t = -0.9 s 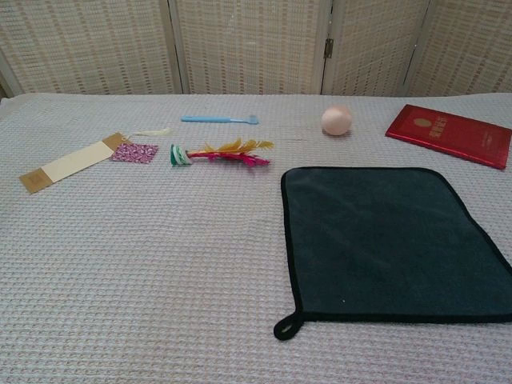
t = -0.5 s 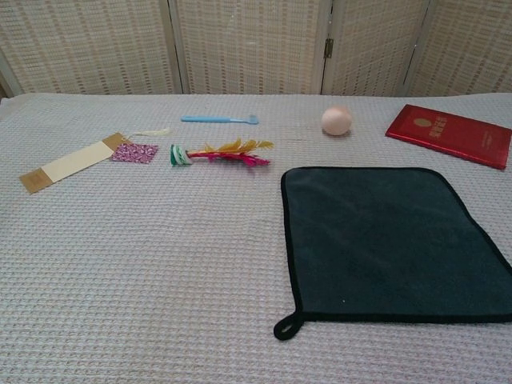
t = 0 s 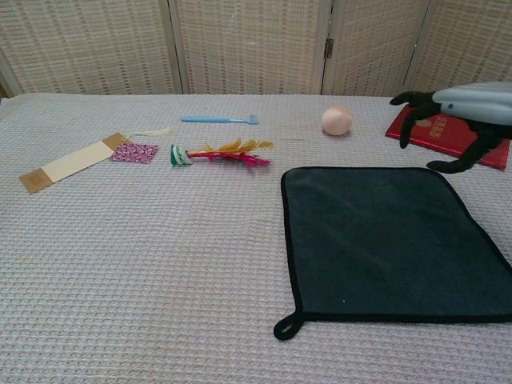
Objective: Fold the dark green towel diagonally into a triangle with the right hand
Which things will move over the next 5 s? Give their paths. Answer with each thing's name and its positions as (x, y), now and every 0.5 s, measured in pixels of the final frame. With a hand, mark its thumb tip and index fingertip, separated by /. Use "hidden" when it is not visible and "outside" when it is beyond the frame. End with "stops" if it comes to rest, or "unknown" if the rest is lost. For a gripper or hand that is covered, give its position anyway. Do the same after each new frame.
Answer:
dark green towel with yellow underside: (392, 245) (392, 245) (392, 245) (392, 244) (392, 243) (395, 247) (412, 258) (425, 263) (431, 264) stops
right robot hand: (428, 166)/(403, 146) (319, 170)/(303, 158) (295, 177)/(283, 167) (286, 177)/(283, 171) (290, 170)/(292, 166) (325, 185)/(325, 180) (432, 253)/(433, 246) (492, 291)/(493, 284) (510, 301)/(510, 292) (510, 290)/(467, 255) (510, 228)/(497, 193)

